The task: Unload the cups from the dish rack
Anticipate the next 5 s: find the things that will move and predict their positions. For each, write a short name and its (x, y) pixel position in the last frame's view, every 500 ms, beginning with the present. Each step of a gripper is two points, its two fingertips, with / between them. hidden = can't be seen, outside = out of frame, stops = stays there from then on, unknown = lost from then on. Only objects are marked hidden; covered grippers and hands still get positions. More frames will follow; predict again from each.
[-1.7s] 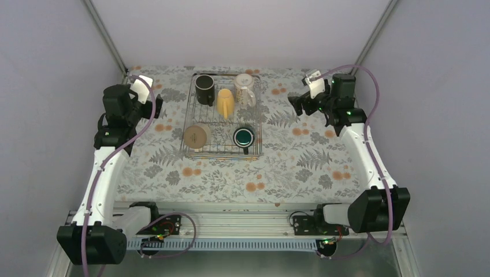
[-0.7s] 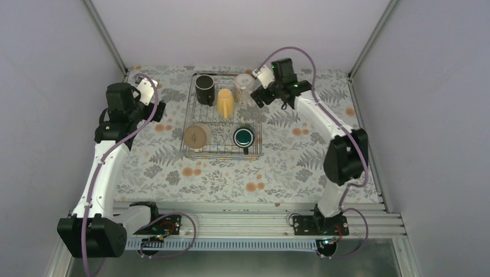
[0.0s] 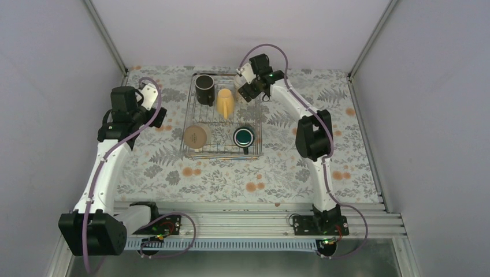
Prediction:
white floral mug with orange interior: (244, 89) (243, 88) (241, 88) (242, 78) (243, 66) (231, 70) (220, 76) (215, 82) (215, 83) (215, 81) (213, 79)
robot's left gripper: (137, 97)/(163, 109) (138, 100)/(163, 112) (141, 102)/(166, 113) (134, 90)/(162, 102) (141, 87)/(170, 104) (157, 81)/(184, 96) (159, 77)/(186, 94) (182, 77)/(205, 96) (183, 73)/(204, 89) (200, 69)/(207, 75) (200, 70)/(203, 73)
robot's right gripper: (243, 94)/(258, 80) (245, 96)/(256, 87) (247, 96)/(251, 93) (250, 98)/(253, 96) (253, 73)/(255, 70) (240, 83)/(240, 81) (232, 86)/(232, 84) (228, 91)/(228, 90) (227, 92)/(226, 91) (224, 93)/(224, 92) (225, 92)/(220, 90)

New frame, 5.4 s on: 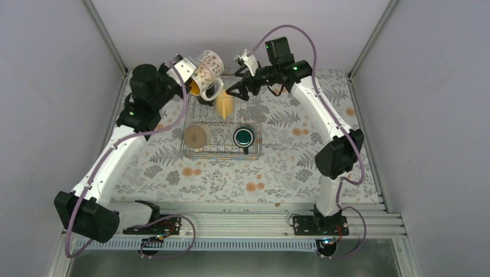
white floral mug with orange interior: (206, 74) (167, 90) (148, 108) (147, 112) (145, 113) (145, 110) (145, 108) (146, 107) (147, 106) (146, 104) (145, 102)
robot's left gripper: (190, 62)/(193, 65) (154, 89)/(156, 92) (139, 96)/(141, 99) (138, 103)/(140, 105) (137, 108)/(139, 110) (136, 104)/(138, 106) (134, 100)/(140, 104) (129, 90)/(146, 105) (120, 71)/(140, 88) (121, 73)/(142, 88) (111, 68)/(137, 81)
robot's right gripper: (227, 92)/(236, 74) (250, 85)/(266, 67) (249, 96)/(262, 77) (247, 100)/(259, 81) (244, 100)/(257, 79) (244, 100)/(259, 80) (241, 100)/(256, 80) (229, 109)/(243, 89) (223, 108)/(238, 91) (221, 107)/(236, 91) (223, 114)/(238, 99)

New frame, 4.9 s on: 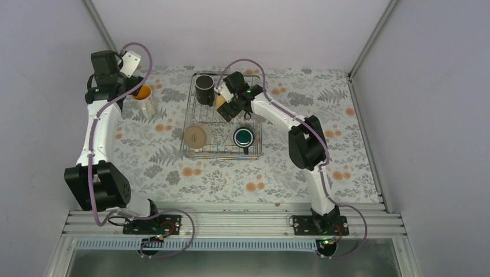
yellow mug: (224, 102) (224, 100) (227, 97) (230, 95) (229, 95) (229, 96) (227, 96) (224, 90) (219, 75) (213, 72) (213, 76)
robot's left gripper: (110, 65)/(136, 78) (113, 70)/(139, 84) (114, 71)/(140, 85) (116, 73)/(142, 87) (120, 75)/(145, 89) (125, 76)/(150, 90) (128, 76)/(153, 90) (135, 76)/(160, 90) (155, 75)/(180, 92) (164, 72)/(188, 90) (184, 76)/(204, 95)
robot's right gripper: (222, 114)/(238, 99) (223, 111)/(238, 96) (235, 104)/(251, 91) (229, 102)/(243, 90) (231, 102)/(241, 93) (232, 104)/(241, 96) (233, 103)/(236, 99) (232, 102)/(233, 101) (228, 80)/(229, 79) (223, 86)/(223, 85) (222, 84)/(222, 84)

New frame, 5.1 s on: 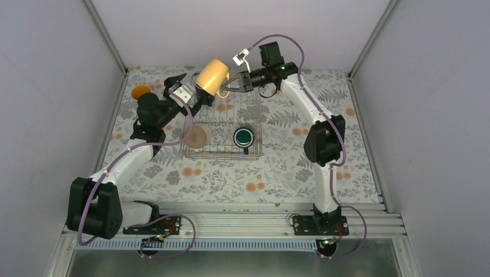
yellow mug: (213, 77) (213, 79) (215, 79) (214, 79) (209, 82) (161, 100) (139, 129) (132, 143) (131, 140) (131, 136) (130, 134)
robot's left gripper: (186, 75)/(206, 94) (198, 73)/(213, 88) (204, 74)/(207, 77) (207, 72)/(208, 74) (195, 70)/(196, 71) (141, 81)/(142, 83) (128, 129)/(129, 131) (125, 135)/(126, 137) (122, 131)/(123, 132) (121, 129)/(123, 131) (119, 119)/(128, 129)
robot's right gripper: (222, 88)/(222, 88) (221, 89)/(221, 89) (224, 90)/(223, 91) (222, 88)/(219, 87) (224, 93)/(234, 78) (234, 90)/(249, 75) (231, 98)/(245, 82) (231, 95)/(246, 79) (229, 94)/(243, 76) (223, 92)/(238, 74) (223, 93)/(237, 74)

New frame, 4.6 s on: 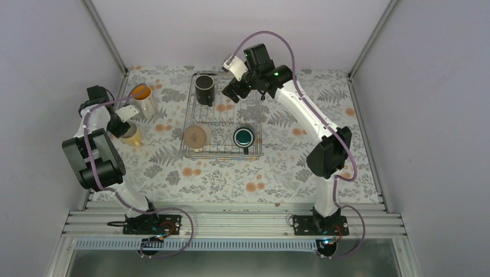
black mug with white lettering: (204, 90) (204, 90) (204, 90) (204, 90) (204, 90) (205, 90) (206, 90) (205, 90) (204, 90) (205, 88) (210, 78)
robot's left gripper: (120, 127)/(125, 131) (117, 116)/(127, 126) (94, 89)/(121, 104) (97, 92)/(127, 103) (104, 95)/(132, 107) (102, 98)/(131, 110) (101, 100)/(130, 111) (102, 101)/(132, 112) (101, 101)/(131, 112) (105, 102)/(135, 113) (122, 79)/(151, 91)
robot's right gripper: (223, 93)/(238, 74) (222, 94)/(237, 75) (217, 98)/(231, 78) (208, 100)/(222, 82) (205, 102)/(220, 86) (204, 102)/(218, 89) (211, 95)/(222, 88) (214, 96)/(224, 90) (210, 98)/(216, 94) (212, 96)/(213, 96) (217, 95)/(218, 94)

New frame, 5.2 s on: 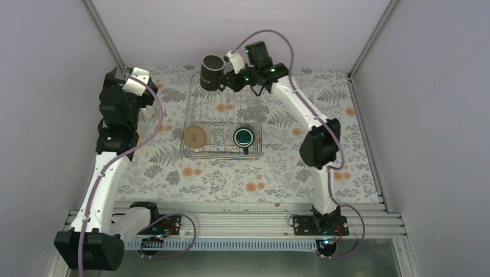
black mug with white lettering: (212, 73) (224, 60) (228, 62) (231, 61) (225, 71) (221, 71) (214, 71) (183, 75) (158, 120) (156, 144) (156, 147)
robot's left gripper: (116, 68)/(148, 78) (148, 62)/(175, 72) (178, 66)/(202, 80) (189, 63)/(213, 78) (191, 60)/(216, 75) (204, 68)/(210, 72) (201, 66)/(203, 67) (167, 58)/(169, 60) (147, 105)/(149, 107) (149, 131)/(150, 133) (151, 135)/(151, 136)
robot's right gripper: (222, 81)/(223, 80) (234, 74)/(234, 73) (247, 68)/(247, 68) (246, 70)/(246, 70) (239, 80)/(238, 80) (233, 82)/(232, 82) (229, 79)/(229, 73) (239, 90)/(250, 77) (243, 99)/(256, 82) (242, 110)/(254, 89) (237, 124)/(247, 102)

